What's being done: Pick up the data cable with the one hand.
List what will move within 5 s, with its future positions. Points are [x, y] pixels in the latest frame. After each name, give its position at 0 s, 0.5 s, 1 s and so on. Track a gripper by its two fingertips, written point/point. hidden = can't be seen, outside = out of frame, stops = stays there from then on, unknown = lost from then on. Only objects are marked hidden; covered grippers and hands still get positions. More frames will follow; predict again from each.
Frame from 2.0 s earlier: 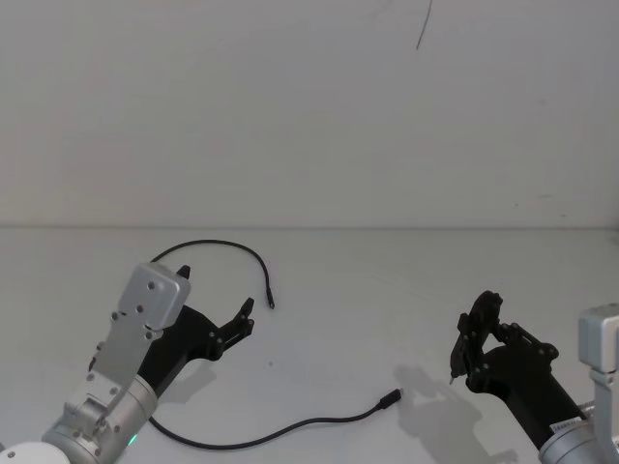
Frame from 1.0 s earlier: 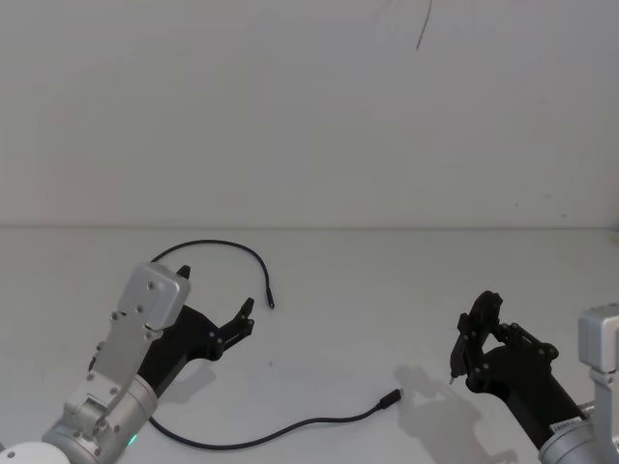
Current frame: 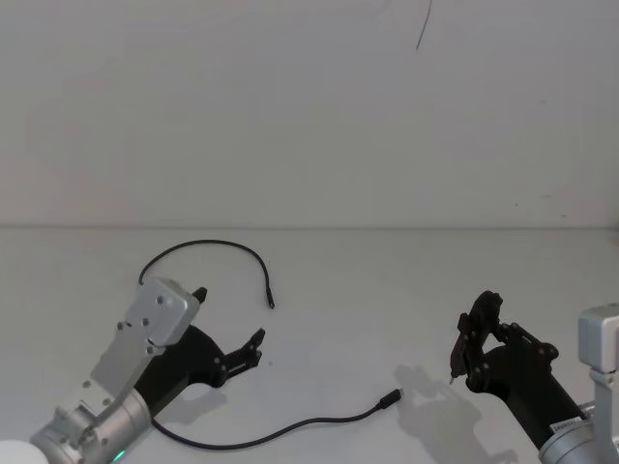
black data cable: [236, 355] [236, 355] [236, 355] [236, 355] [236, 355] [236, 355] [234, 353] [232, 351] [229, 347] [225, 343] [221, 334]
black voltage tester pen: [475, 333] [475, 333] [475, 333] [475, 333] [475, 333] [475, 333] [475, 333] [475, 333] [475, 333] [472, 326] [455, 292]
robot's left gripper: [203, 295]/[258, 336] [216, 325]/[258, 379] [248, 350]/[279, 409] [270, 358]/[298, 416] [282, 364]/[309, 420] [287, 369]/[314, 425] [292, 375]/[319, 430] [298, 384]/[318, 425] [303, 397]/[310, 412] [303, 402]/[305, 406] [292, 377]/[294, 381]
robot's right gripper: [465, 320]/[483, 315] [465, 320]/[483, 315] [465, 320]/[483, 315] [465, 320]/[483, 315] [465, 320]/[483, 315] [465, 320]/[483, 315] [465, 320]/[483, 315] [465, 320]/[483, 315] [465, 320]/[483, 315] [465, 318]/[482, 313] [443, 273]/[460, 267]

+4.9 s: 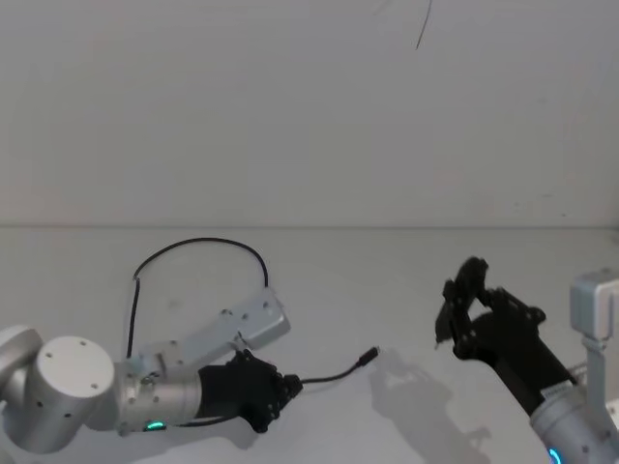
black data cable: [221, 336] [217, 326] [213, 319] stops
black voltage tester pen: [460, 299] [431, 263] [407, 241] [394, 240] [390, 243] [386, 246] [388, 248] [396, 250] [401, 254] [401, 251] [396, 250]
robot's left gripper: [295, 384]/[297, 388] [280, 358]/[282, 362] [275, 349]/[277, 353] stops
robot's right gripper: [450, 286]/[467, 280] [418, 241]/[435, 235] [393, 228]/[409, 221] [378, 228]/[394, 222] [374, 232]/[389, 226] [372, 234]/[387, 229] [377, 236]/[392, 231] [387, 239]/[402, 234] [393, 241]/[407, 237] [392, 239]/[407, 235] [387, 237]/[401, 233]

